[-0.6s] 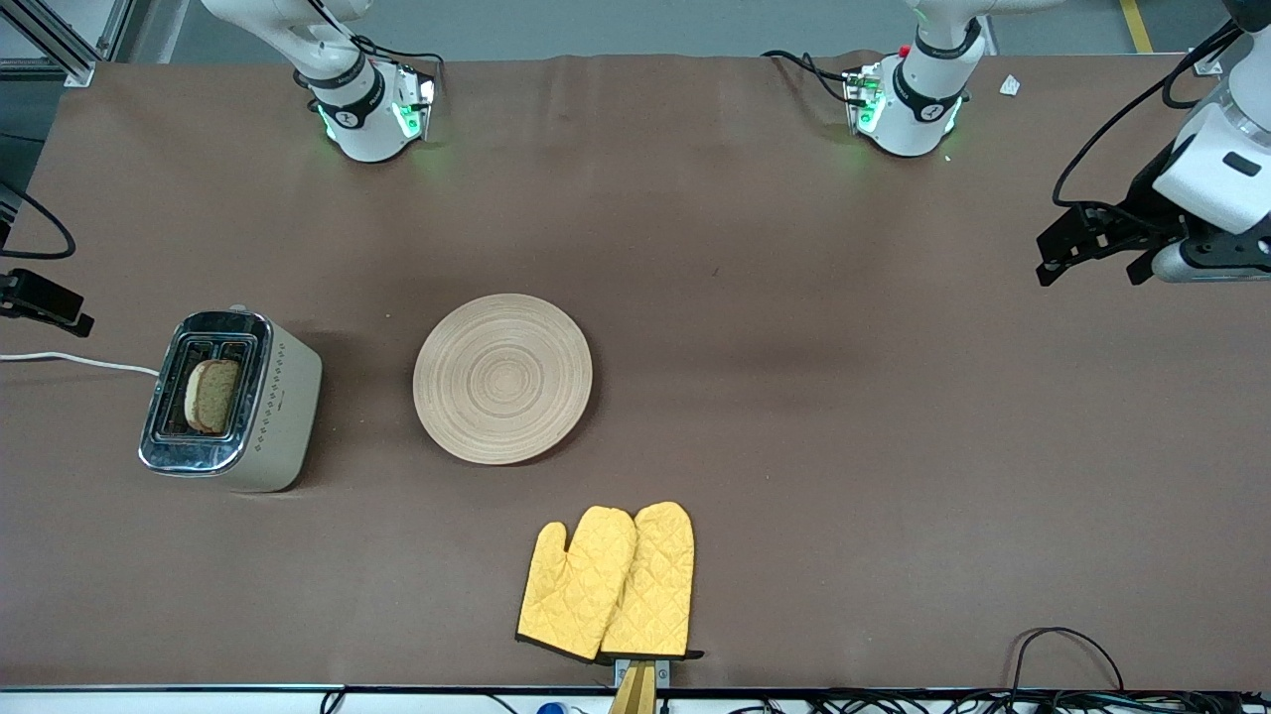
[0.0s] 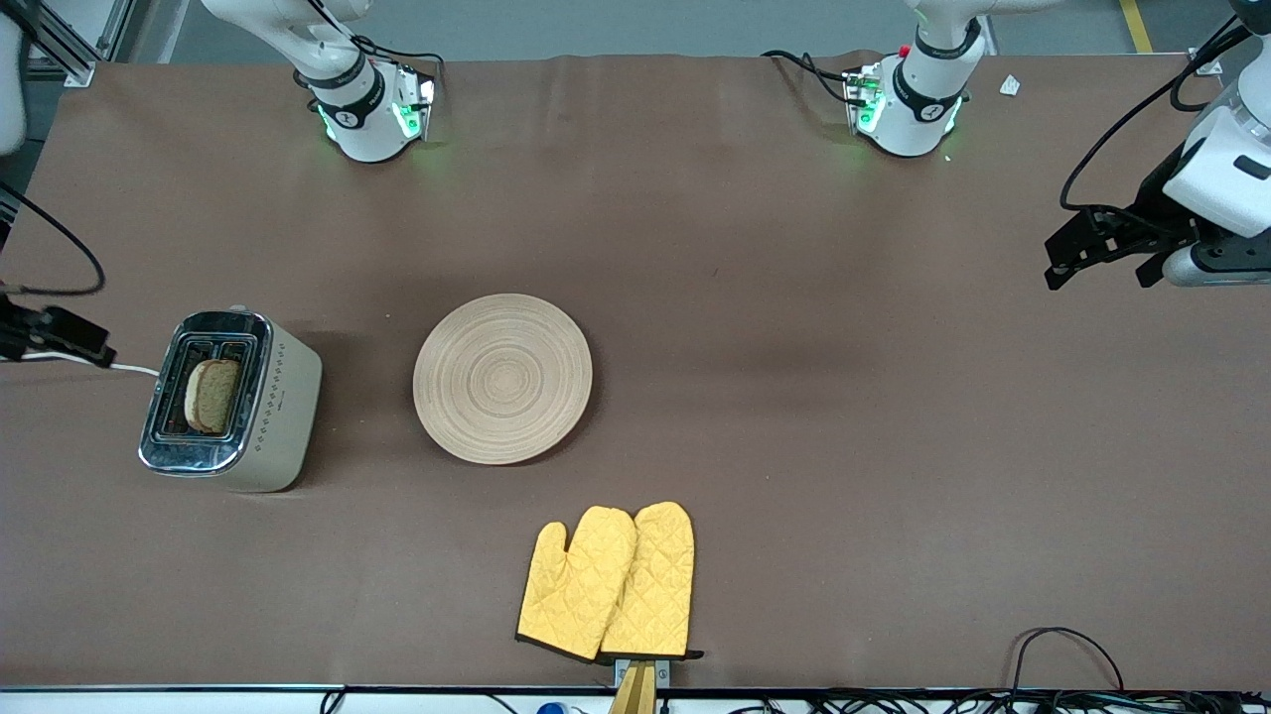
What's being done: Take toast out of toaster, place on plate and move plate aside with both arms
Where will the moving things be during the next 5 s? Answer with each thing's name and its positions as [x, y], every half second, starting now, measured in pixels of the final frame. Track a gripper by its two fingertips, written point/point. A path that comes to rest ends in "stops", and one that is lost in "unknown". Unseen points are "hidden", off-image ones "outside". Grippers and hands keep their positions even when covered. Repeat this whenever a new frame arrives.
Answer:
slice of toast: [210, 395] [210, 395] [210, 395] [209, 396] [286, 393] [389, 367] [479, 329] [482, 340] [471, 353] stops
robot's left gripper: [1053, 284]/[1137, 282] [1059, 284]/[1146, 281] [1057, 280]/[1145, 279] [1049, 284]/[1136, 283] [1051, 284]/[1138, 282] [1048, 288]/[1133, 286] [1046, 289]/[1131, 287] [1046, 289]/[1131, 287] [931, 285]/[1003, 294] [712, 364]/[760, 364] [590, 385]/[633, 382]
robot's right gripper: [29, 356]/[110, 363] [125, 392]/[190, 399] [159, 388]/[213, 394] [198, 388]/[207, 389] [253, 381]/[260, 382] [427, 367]/[434, 367] [435, 361]/[466, 367] [360, 368]/[410, 375] [309, 381]/[364, 385] [41, 374]/[113, 372] [9, 309]/[87, 313]

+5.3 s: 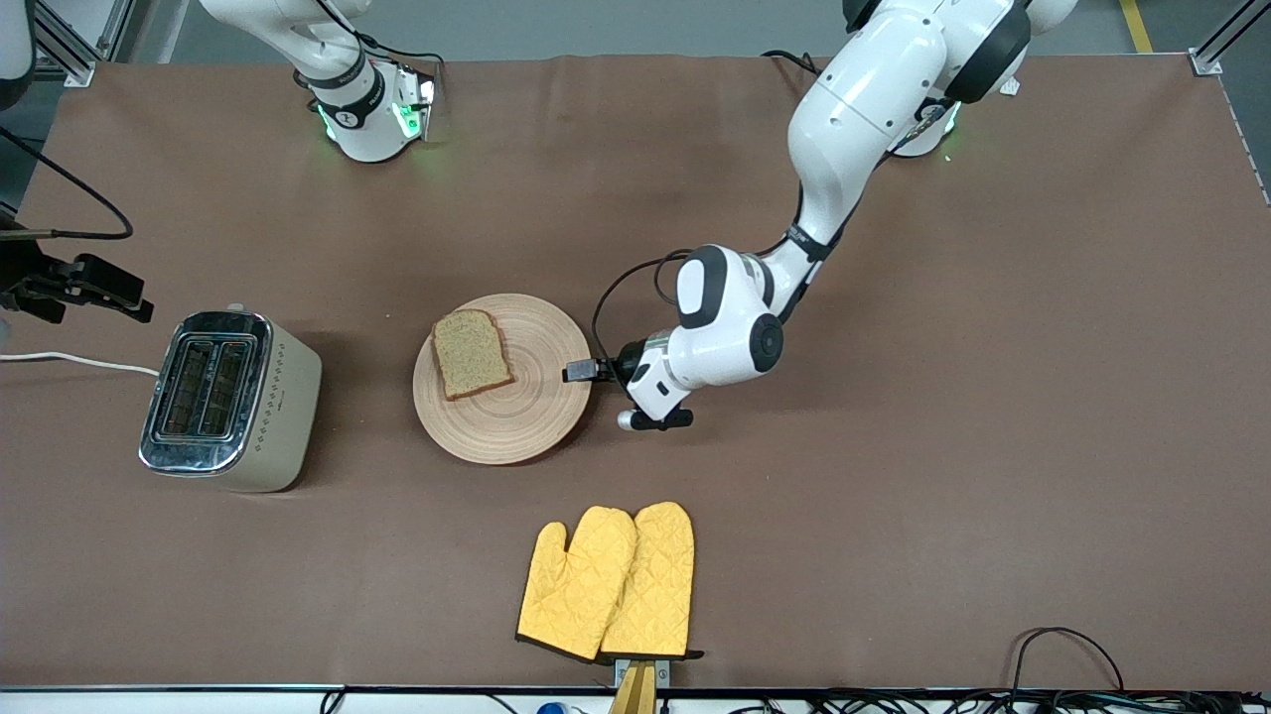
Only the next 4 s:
slice of toast: [471, 353] [471, 353] [474, 355] [541, 365] [743, 368] [848, 383] [867, 398] stops
round wooden plate: [502, 379] [502, 379] [502, 383] [577, 397] [782, 402] [886, 410] [902, 422] stops
robot's left gripper: [564, 377]/[606, 376] [557, 374]/[587, 378] [565, 385]/[572, 387] [640, 410]/[646, 411] [854, 429]/[856, 431] [965, 431]/[966, 434] [972, 438]/[973, 440] [1006, 440]/[1022, 456] [1006, 421]/[1066, 453]
robot's right gripper: [63, 314]/[144, 314] [75, 313]/[157, 311] [74, 312]/[157, 310] [79, 311]/[161, 309] stops

